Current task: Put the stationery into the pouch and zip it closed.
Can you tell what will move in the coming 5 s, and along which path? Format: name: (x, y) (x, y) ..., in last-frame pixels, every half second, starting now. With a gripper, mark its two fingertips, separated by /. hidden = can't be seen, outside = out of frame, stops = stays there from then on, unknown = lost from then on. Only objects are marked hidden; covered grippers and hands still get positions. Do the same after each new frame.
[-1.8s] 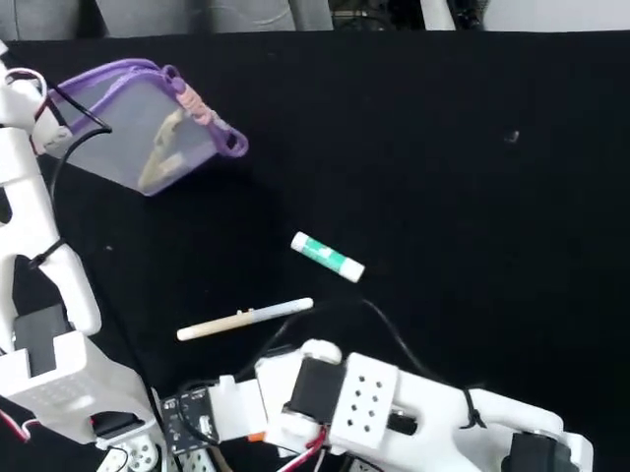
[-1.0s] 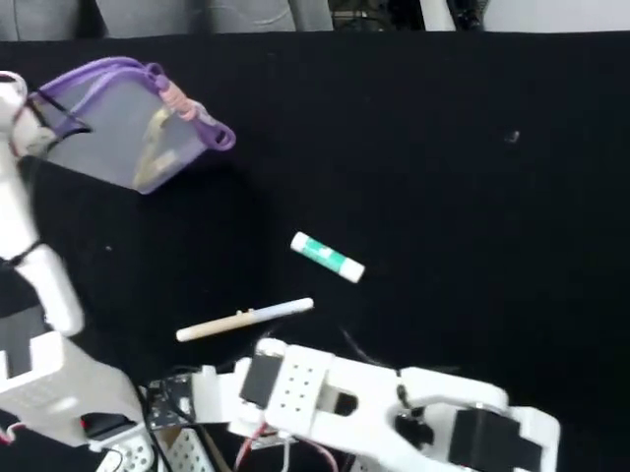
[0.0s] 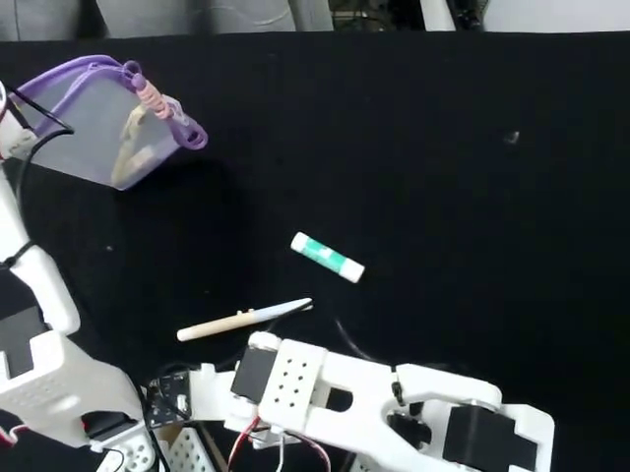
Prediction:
translucent purple zipper pouch: (94, 122) (89, 123) (83, 124) (62, 131) (33, 142) (26, 146) (23, 147) (23, 147) (23, 147) (23, 147) (47, 150)
beige and white pen: (245, 320) (245, 320) (245, 320) (245, 320) (245, 320) (245, 320) (245, 320) (245, 320) (245, 320) (242, 317) (253, 244)
left gripper: (33, 134)/(30, 129) (28, 136)/(26, 131) (23, 138)/(21, 133) outside outside outside outside outside outside outside (14, 165)/(12, 160)
right gripper: (278, 429)/(278, 387) (290, 404)/(286, 365) (303, 379)/(295, 342) (288, 405)/(285, 367) (281, 417)/(279, 379) (274, 423)/(273, 385) (271, 402)/(269, 359) (263, 352)/(262, 302) (254, 334)/(252, 288) (246, 326)/(246, 303) (257, 250)/(260, 240)

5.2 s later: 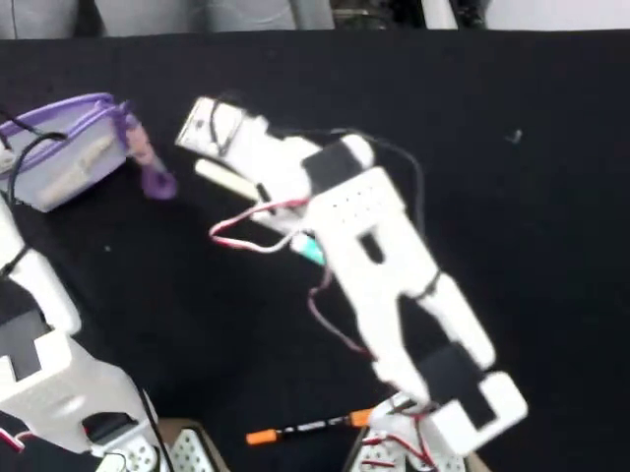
translucent purple zipper pouch: (63, 151) (140, 150) (165, 163) (177, 179) (176, 178) (176, 179) (176, 178) (176, 176) (166, 174) (155, 172) (124, 162)
beige and white pen: (262, 196) (277, 110) (255, 111) (224, 133) (198, 144) (193, 144) (196, 125) (192, 117) (182, 132) (173, 180) (144, 181)
left gripper: (14, 165)/(12, 160) (84, 163)/(83, 158) (110, 171)/(109, 166) (124, 181)/(123, 176) (125, 180)/(124, 175) (125, 181)/(124, 176) (125, 181)/(124, 176) (125, 181)/(124, 176) (115, 175)/(114, 170) (103, 174)/(101, 169) (62, 174)/(60, 169)
right gripper: (265, 204)/(271, 193) (276, 124)/(288, 114) (247, 120)/(266, 106) (208, 134)/(234, 115) (184, 146)/(208, 129) (178, 143)/(202, 127) (180, 123)/(204, 107) (178, 118)/(215, 104) (189, 118)/(250, 77) (208, 122)/(276, 64) (305, 200)/(372, 150)

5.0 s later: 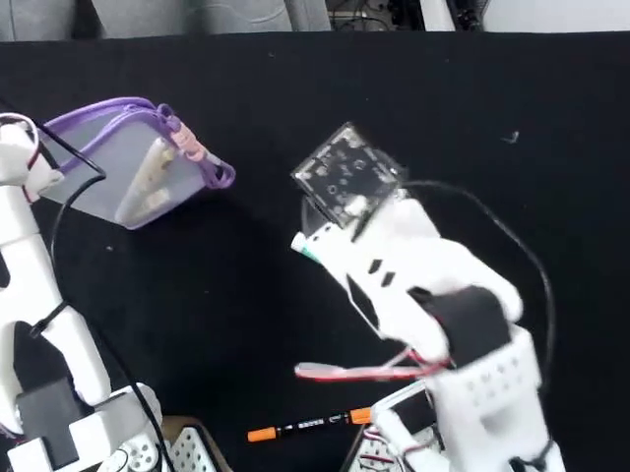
translucent purple zipper pouch: (124, 162) (124, 162) (131, 162) (131, 162) (151, 167) (171, 173) (184, 181) (180, 179) (175, 176) stops
beige and white pen: (144, 181) (144, 181) (148, 182) (148, 182) (166, 186) (184, 189) (196, 192) (191, 193) (187, 192) stops
green and white glue stick: (328, 258) (328, 258) (328, 258) (328, 258) (334, 229) (336, 188) (285, 120) (228, 94) (199, 100) (180, 115) (161, 131)
left gripper: (62, 174)/(60, 169) (62, 174)/(60, 169) (70, 171)/(68, 166) (70, 171)/(68, 166) (99, 177)/(98, 172) (127, 187)/(126, 182) (137, 200)/(136, 195) (129, 193)/(128, 188) (123, 185)/(122, 180) stops
right gripper: (305, 200)/(372, 150) (308, 263)/(355, 224) (312, 267)/(345, 236) (318, 265)/(331, 248) (324, 236)/(340, 220) (324, 195)/(344, 179) (268, 125)/(297, 107) (208, 96)/(239, 75) (179, 102)/(208, 80) (161, 121)/(188, 98) (144, 139)/(168, 115)

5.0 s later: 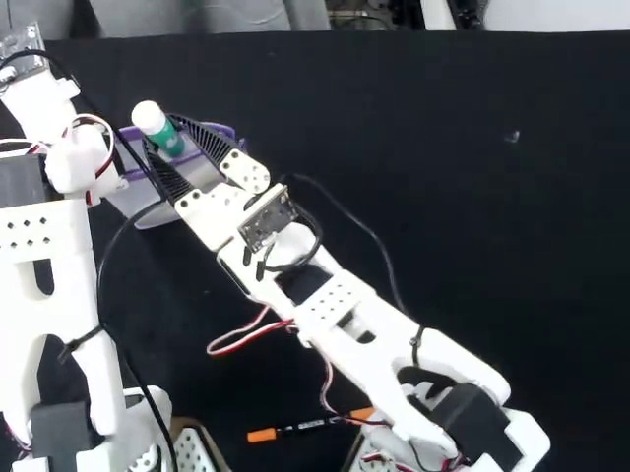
translucent purple zipper pouch: (172, 175) (129, 177) (85, 180) (41, 182) hidden hidden hidden hidden hidden hidden hidden
beige and white pen: (185, 194) (142, 194) (100, 194) (57, 195) hidden hidden hidden hidden hidden hidden hidden
green and white glue stick: (161, 131) (117, 160) (74, 189) (30, 218) hidden hidden hidden hidden hidden hidden hidden
right gripper: (144, 139)/(168, 115) (201, 215)/(219, 182) (258, 291)/(269, 248) (315, 367)/(320, 315) (301, 398)/(296, 351) (289, 424)/(277, 382) (295, 426)/(285, 389) (297, 432)/(288, 397) (303, 437)/(291, 404) (305, 417)/(294, 384) (297, 425)/(286, 390)

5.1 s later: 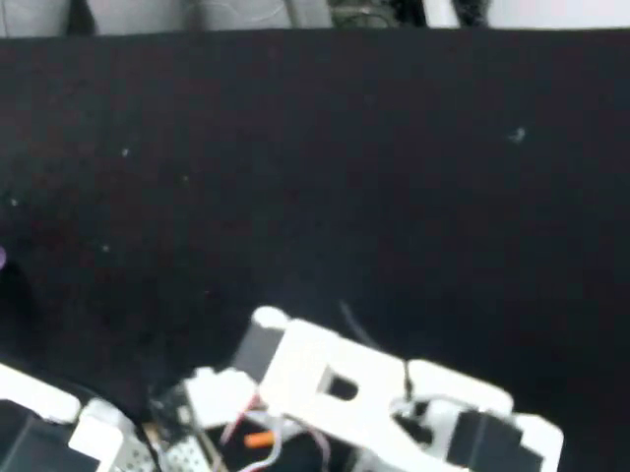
orange and black marker: (318, 424) (318, 424) (318, 424) (318, 424) (317, 425) (316, 426) (316, 426) (311, 420) (304, 417) stops
right gripper: (295, 428)/(285, 393) (276, 428)/(267, 395) (275, 431)/(267, 399) (283, 435)/(275, 405) (287, 438)/(280, 410) (291, 441)/(284, 414) (292, 441)/(287, 417) (292, 430)/(288, 413) (285, 398)/(278, 379) (281, 388)/(272, 365) (285, 413)/(275, 392)

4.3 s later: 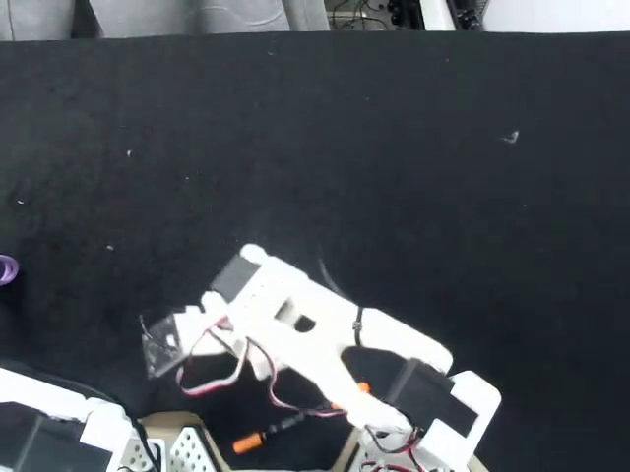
orange and black marker: (301, 418) (303, 420) (305, 422) (303, 421) (298, 416) (299, 416) (296, 406) (277, 360) (295, 372) stops
right gripper: (280, 378)/(271, 355) (283, 403)/(274, 381) (287, 428)/(277, 407) (290, 424)/(282, 406) (293, 392)/(285, 375) (297, 415)/(285, 387) (293, 414)/(285, 401) (288, 356)/(279, 347) (290, 327)/(277, 302) (300, 359)/(285, 332) (304, 374)/(289, 353)

